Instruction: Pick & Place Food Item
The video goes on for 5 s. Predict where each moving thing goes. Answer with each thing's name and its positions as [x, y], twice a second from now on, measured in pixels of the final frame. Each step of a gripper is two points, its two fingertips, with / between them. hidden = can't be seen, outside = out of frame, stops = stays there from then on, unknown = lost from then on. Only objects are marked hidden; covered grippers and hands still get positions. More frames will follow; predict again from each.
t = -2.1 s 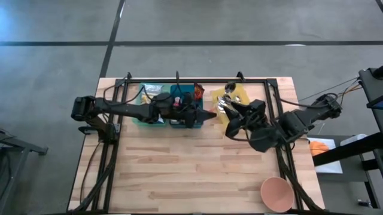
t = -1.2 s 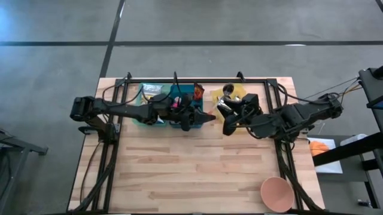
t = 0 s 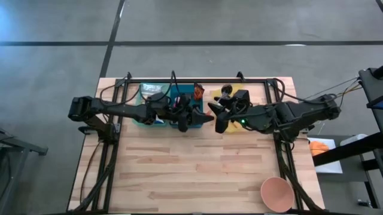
spoon with orange-tipped handle: [218, 100] [218, 101] [222, 99] [225, 97] [228, 95] [231, 99] [229, 106] [227, 112] [228, 114] stops
robot's left gripper: [214, 118]/[214, 118] [214, 119]/[214, 119] [214, 122]/[213, 123] [214, 125]/[211, 128] [213, 129]/[209, 132] [198, 133]/[196, 138] [183, 122]/[178, 130] [182, 125]/[178, 133] [181, 126]/[178, 134] stops
robot's right gripper: [209, 104]/[215, 99] [210, 103]/[210, 103] [211, 106]/[211, 106] [217, 101]/[217, 101] [224, 92]/[224, 92] [230, 96]/[230, 96] [232, 110]/[232, 110] [227, 114]/[227, 114] [227, 118]/[227, 118] [227, 117]/[228, 116] [226, 117]/[231, 112]

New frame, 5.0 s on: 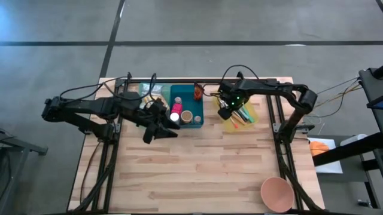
robot's left gripper: [180, 128]/[178, 136] [180, 129]/[177, 136] [177, 121]/[176, 130] [168, 110]/[167, 118] [160, 122]/[157, 130] [160, 128]/[159, 138] [156, 134]/[152, 144] [150, 133]/[145, 144] stops
robot's right gripper: [226, 117]/[231, 112] [227, 115]/[234, 110] [226, 108]/[232, 102] [239, 111]/[244, 105] [243, 139]/[241, 129] [245, 143]/[240, 134] [248, 146]/[242, 136] [253, 147]/[246, 138] stops

